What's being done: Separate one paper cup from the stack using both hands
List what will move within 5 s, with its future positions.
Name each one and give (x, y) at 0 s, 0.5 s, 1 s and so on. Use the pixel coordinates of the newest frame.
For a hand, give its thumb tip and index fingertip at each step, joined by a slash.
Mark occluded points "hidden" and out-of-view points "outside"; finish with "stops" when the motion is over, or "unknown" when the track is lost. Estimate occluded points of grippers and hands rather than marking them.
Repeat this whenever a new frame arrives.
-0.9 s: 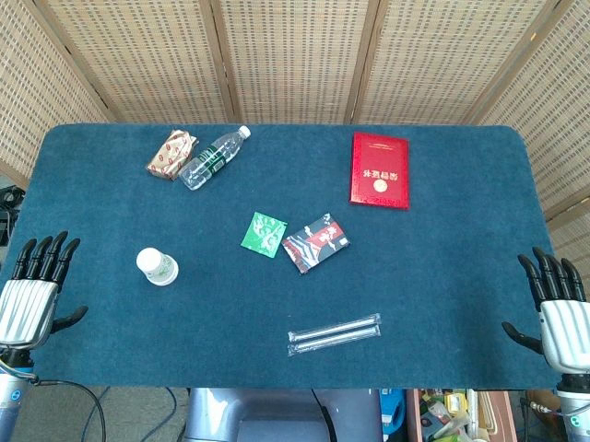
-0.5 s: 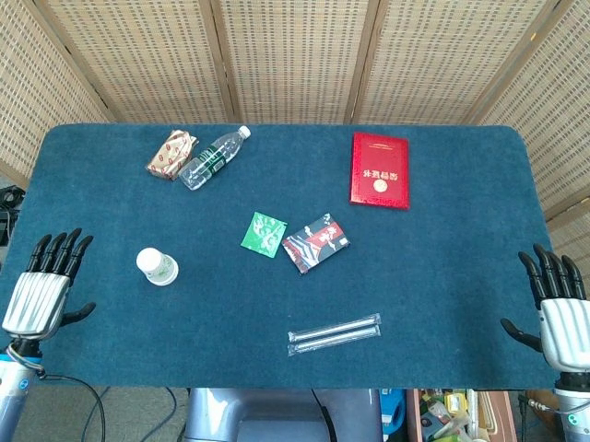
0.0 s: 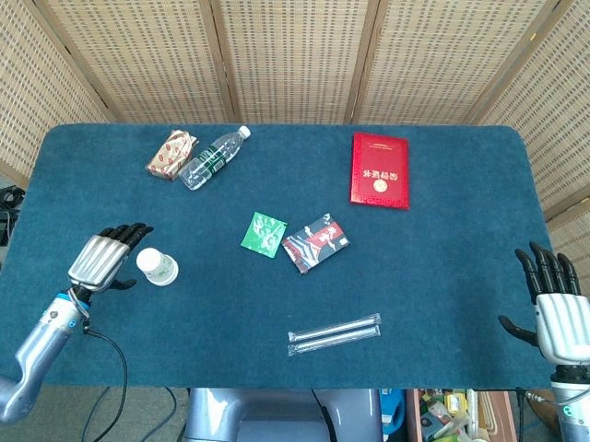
stack of white paper cups: (158, 266) (158, 266) (161, 264) (186, 254) (247, 246) (301, 248) (321, 252) (322, 253) (324, 254) (324, 255) (316, 249)
single white paper cup: (159, 268) (159, 268) (163, 266) (190, 256) (251, 247) (306, 250) (326, 253) (327, 255) (328, 257) (329, 258) (333, 260)
left robot hand: (136, 282)/(152, 228) (146, 278)/(158, 241) (153, 274)/(159, 243) (174, 264)/(173, 234) (228, 250)/(226, 224) (282, 250)/(281, 225) (302, 252)/(301, 228) (303, 254)/(304, 230) (307, 256)/(305, 231) (308, 257)/(306, 233) (300, 252)/(300, 227)
right robot hand: (500, 318)/(516, 250) (498, 318)/(514, 250) (496, 317)/(511, 250) (483, 309)/(490, 245) (453, 286)/(444, 238) (411, 268)/(397, 241) (376, 270)/(360, 251) (361, 271)/(347, 255) (348, 273)/(334, 260) (342, 274)/(328, 264) (350, 273)/(337, 263)

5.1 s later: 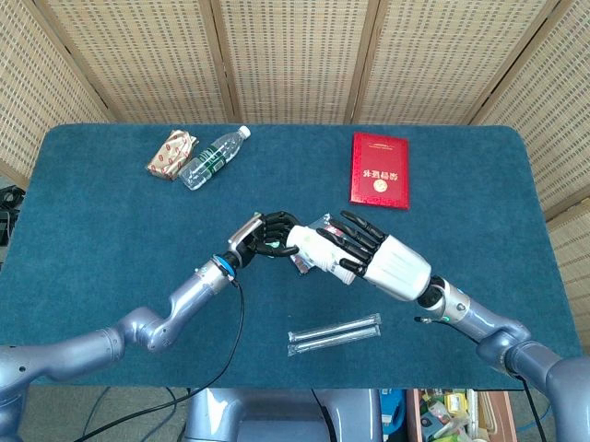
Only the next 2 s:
stack of white paper cups: (313, 247) (258, 226) (186, 229) (173, 240) (174, 241)
single white paper cup: (335, 261) (373, 257) (393, 263) (406, 270) hidden
left robot hand: (298, 250)/(298, 226) (244, 230)/(242, 204) (179, 236)/(182, 207) (159, 248)/(165, 201) (152, 249)/(155, 185)
right robot hand: (353, 273)/(340, 262) (387, 273)/(377, 260) (391, 274)/(383, 269) (381, 274)/(362, 266) (371, 267)/(340, 250)

